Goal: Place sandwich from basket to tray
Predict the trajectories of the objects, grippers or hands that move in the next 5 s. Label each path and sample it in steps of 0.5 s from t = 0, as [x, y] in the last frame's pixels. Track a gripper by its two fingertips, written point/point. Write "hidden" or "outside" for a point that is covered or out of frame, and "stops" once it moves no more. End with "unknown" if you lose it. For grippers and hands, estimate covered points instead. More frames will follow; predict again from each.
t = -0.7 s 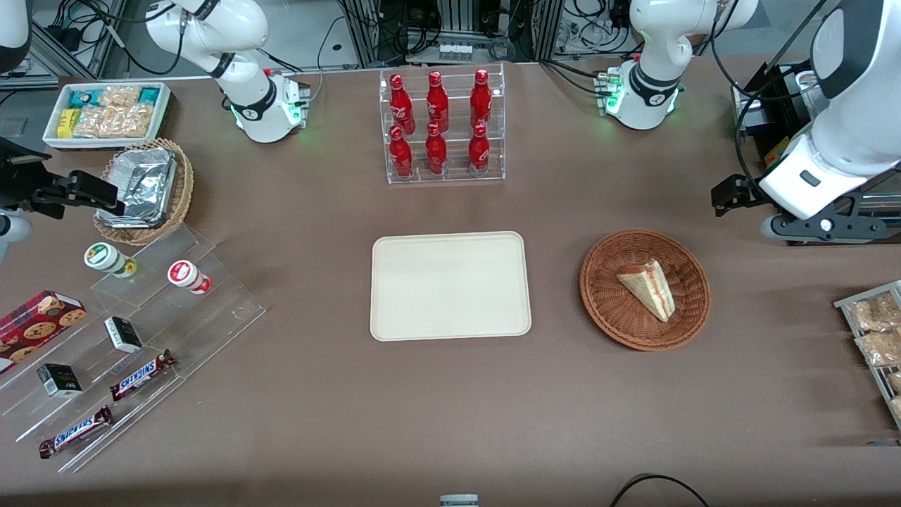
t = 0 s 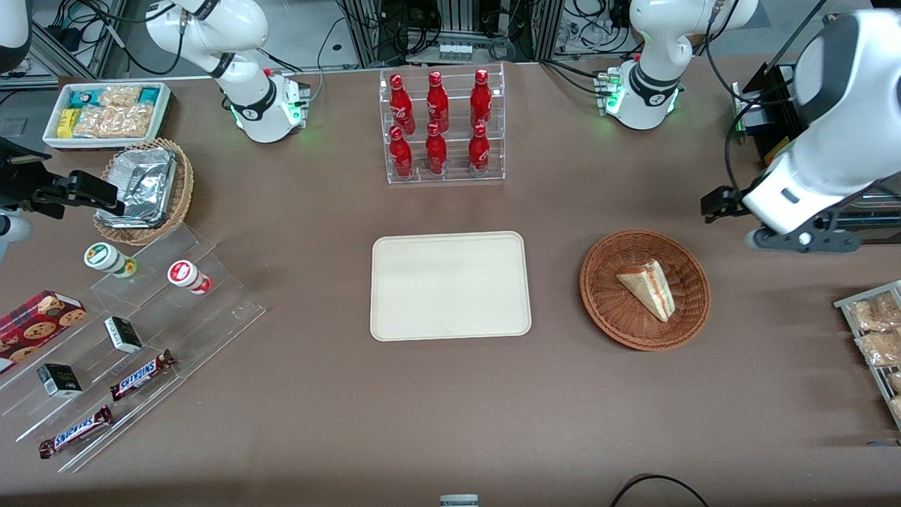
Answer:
triangular sandwich: [649, 289] [649, 289] [649, 289] [649, 289] [649, 289] [649, 289] [651, 291] [654, 294] [657, 298] [600, 296] [524, 293]
gripper: [708, 219]/[763, 221] [674, 250]/[720, 252] [652, 281]/[687, 264] [644, 293]/[670, 267] [643, 290]/[667, 262] [642, 288]/[666, 261] [639, 286]/[661, 259] [642, 284]/[651, 272] [655, 284]/[660, 279] [601, 282]/[608, 279] [520, 270]/[526, 268]

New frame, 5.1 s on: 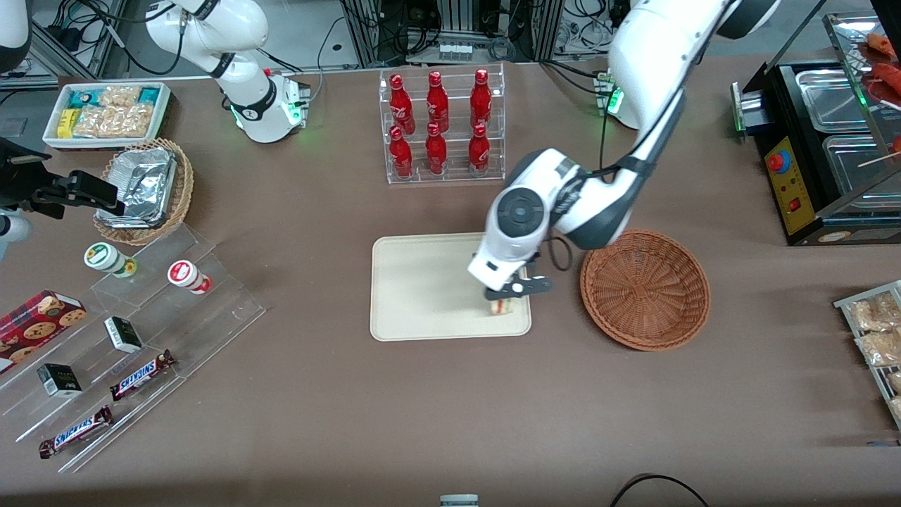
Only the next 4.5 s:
triangular sandwich: [500, 287] [460, 279] [455, 287] stops
gripper: [501, 265]/[508, 264] [457, 257]/[463, 256] [453, 268]/[459, 266] [447, 275]/[459, 272] [431, 288]/[468, 278] [452, 293]/[494, 282] [544, 293]/[590, 286] [638, 268]/[689, 274] [702, 245]/[757, 256] [748, 242]/[808, 249]

